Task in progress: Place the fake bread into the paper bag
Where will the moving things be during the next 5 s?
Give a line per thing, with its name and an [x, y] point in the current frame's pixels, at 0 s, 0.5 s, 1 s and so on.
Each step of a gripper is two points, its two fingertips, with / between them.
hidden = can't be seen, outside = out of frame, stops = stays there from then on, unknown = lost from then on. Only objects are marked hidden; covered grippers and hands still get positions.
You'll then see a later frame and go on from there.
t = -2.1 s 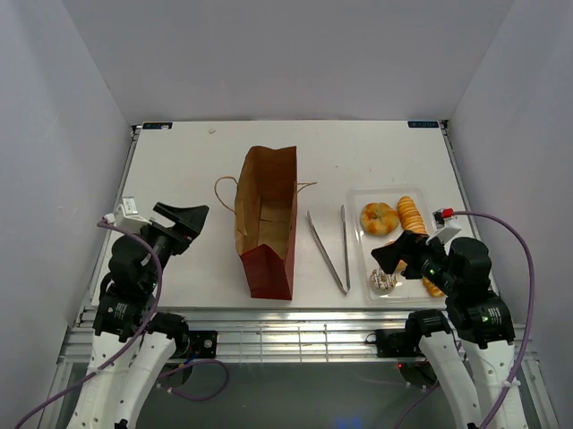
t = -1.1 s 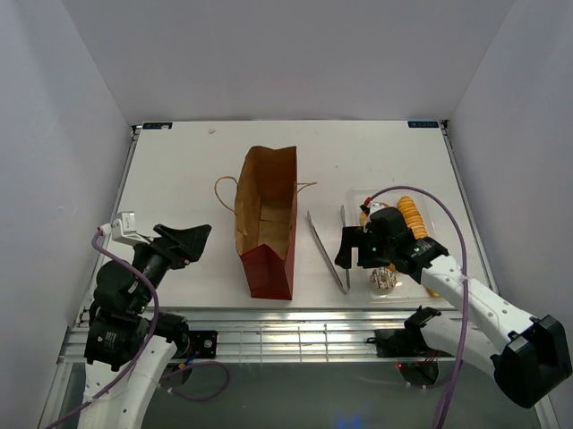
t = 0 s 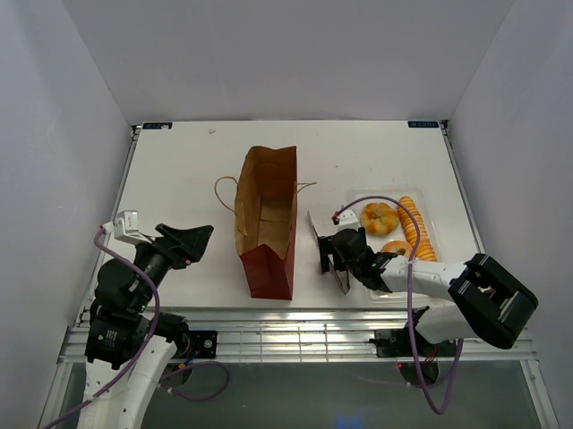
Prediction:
metal tongs: [334, 251] [334, 252] [333, 254] [344, 225] [398, 218] [420, 218] [418, 210] [418, 212] [417, 215] [416, 216] [420, 205]
long ridged bread loaf: [422, 246] [422, 246] [422, 246] [422, 246] [422, 246] [422, 246] [422, 246] [422, 246] [422, 245] [421, 243] [420, 226]
robot's left gripper: [190, 231]/[210, 225] [192, 234]/[210, 229] [194, 236]/[212, 230] [196, 236]/[213, 230] [200, 237]/[217, 233] [204, 234]/[222, 231] [206, 231]/[224, 231] [207, 231]/[224, 231] [207, 231]/[225, 231] [208, 231]/[224, 231] [205, 230]/[222, 226]
robot's right gripper: [323, 257]/[348, 251] [323, 257]/[345, 252] [327, 261]/[338, 258] [334, 229]/[346, 226] [391, 220]/[405, 219] [412, 225]/[428, 225] [410, 220]/[427, 220] [410, 220]/[429, 222] [407, 222]/[426, 223] [412, 222]/[421, 223] [417, 206]/[427, 207]

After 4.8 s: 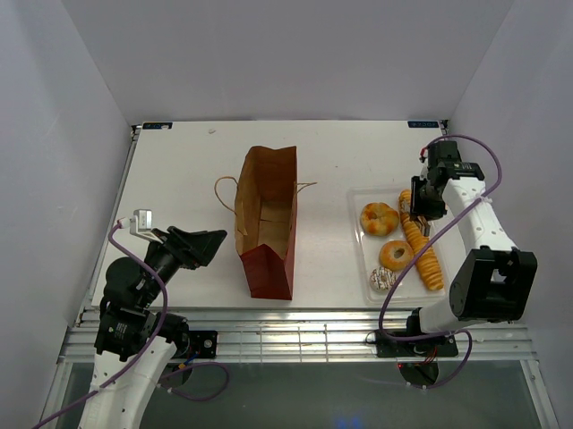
metal tongs: [416, 214] [427, 188] [417, 139] [389, 96] [349, 112] [308, 144] [308, 186] [311, 198] [312, 200] stops
long ridged bread loaf: [420, 240] [422, 199] [393, 139] [346, 93] [306, 111] [269, 145] [272, 190] [274, 199] [275, 201] [272, 202] [265, 203]
robot's left gripper: [207, 231]/[224, 230] [198, 223]/[216, 217] [188, 216]/[207, 209] [186, 203]/[205, 196] [204, 192]/[220, 185] [213, 189]/[227, 182] [221, 187]/[227, 184] stops
robot's right gripper: [413, 219]/[422, 220] [424, 188]/[435, 190] [416, 145]/[426, 146] [392, 112]/[397, 110] [305, 126]/[307, 123] [296, 157]/[301, 154] [311, 194]/[317, 192] [311, 207]/[317, 206] [312, 206]/[320, 204] [310, 208]/[320, 205] [309, 210]/[319, 208]

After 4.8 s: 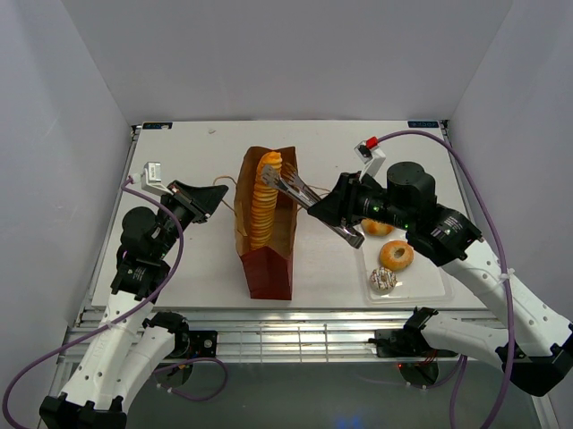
metal tongs: [311, 203] [311, 205] [320, 219] [324, 224] [352, 181] [390, 178] [406, 222] [402, 229] [395, 230] [393, 232] [398, 230]
long ridged bread loaf: [265, 203] [266, 204] [271, 215] [266, 214] stops
robot's left gripper: [224, 186]/[225, 185] [225, 187]/[225, 187] [224, 187]/[224, 187] [224, 187]/[224, 187] [224, 187]/[224, 187] [225, 189]/[226, 188] [228, 191]/[228, 191] [228, 192]/[229, 192] stops
robot's right gripper: [309, 209]/[319, 207] [310, 211]/[320, 208] [321, 226]/[331, 222] [323, 234]/[334, 229] [338, 179]/[353, 174] [381, 183]/[401, 181] [405, 231]/[424, 233] [395, 227]/[414, 230] [390, 232]/[409, 235] [388, 234]/[405, 238] [391, 235]/[403, 237]

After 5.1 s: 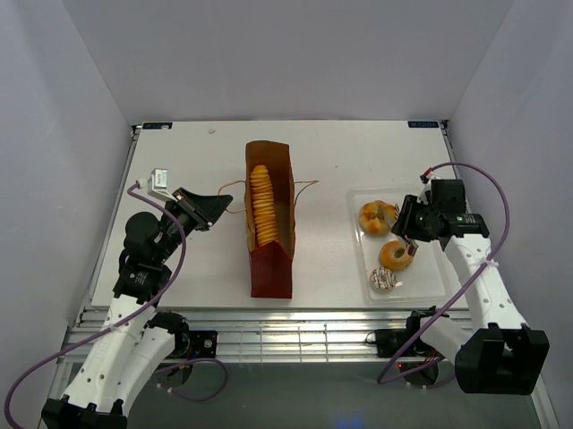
metal tongs: [400, 229] [409, 163] [370, 166] [332, 202] [325, 216] [326, 218] [332, 202] [359, 166] [401, 210] [386, 250] [387, 276]
large golden ring bun: [378, 217] [377, 133] [311, 137] [273, 188] [268, 205] [273, 230] [275, 247] stops
robot's left gripper: [230, 196]/[230, 196] [230, 196]/[230, 196] [230, 196]/[231, 196] [230, 196]/[231, 196] [230, 198]/[230, 198] [230, 199]/[230, 199] [229, 200]/[229, 199] [229, 200]/[229, 200] [230, 201]/[230, 201] [233, 213]/[234, 213] [235, 214]/[235, 214]
robot's right gripper: [393, 229]/[405, 232] [405, 166]/[415, 167] [373, 171]/[377, 169] [328, 217]/[332, 214] [325, 226]/[334, 221] [325, 226]/[336, 220] [328, 223]/[339, 217] [359, 170]/[376, 165] [393, 212]/[414, 210] [375, 256]/[393, 255] [380, 283]/[397, 284]

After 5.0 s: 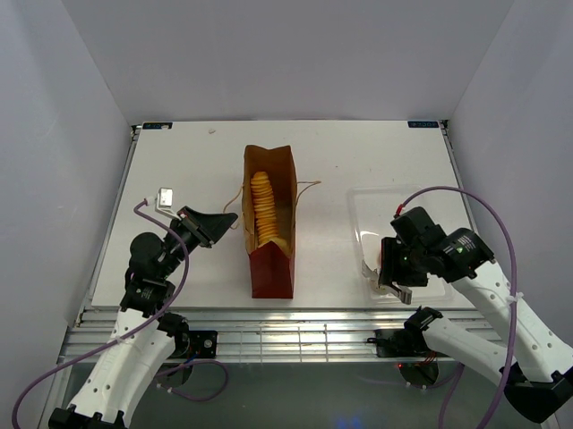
metal tongs: [387, 277] [389, 280] [393, 269] [394, 262] [394, 269] [395, 256] [393, 221] [382, 195] [363, 187] [341, 200] [333, 208]
small orange bagel: [395, 256] [396, 256] [395, 256] [395, 256] [395, 254] [394, 239] [384, 199] [359, 157] [320, 135] [282, 158] [273, 174]
robot's right gripper: [380, 283]/[397, 284] [382, 285]/[400, 286] [391, 268]/[410, 268] [388, 265]/[407, 265] [385, 275]/[402, 275] [390, 269]/[401, 269] [386, 224]/[395, 224] [376, 197]/[384, 196] [367, 193]/[373, 188] [342, 218]/[345, 212] [335, 223]/[340, 214]

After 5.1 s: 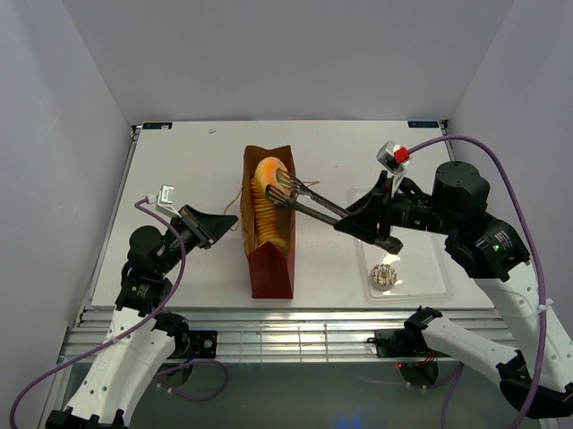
metal tongs: [330, 210] [331, 209] [354, 184] [384, 190] [399, 238] [397, 268] [399, 280] [400, 281] [399, 277] [394, 271] [394, 276]
small orange bagel: [271, 178] [284, 213] [285, 223] stops
robot's right gripper: [334, 223]/[339, 213] [333, 221]/[340, 210] [347, 190]/[358, 183] [382, 190]/[397, 188] [390, 241]/[405, 240] [389, 272]/[404, 272] [392, 284]/[407, 283] [392, 287]/[407, 287] [392, 272]/[407, 273] [386, 265]/[401, 265] [384, 281]/[398, 280]

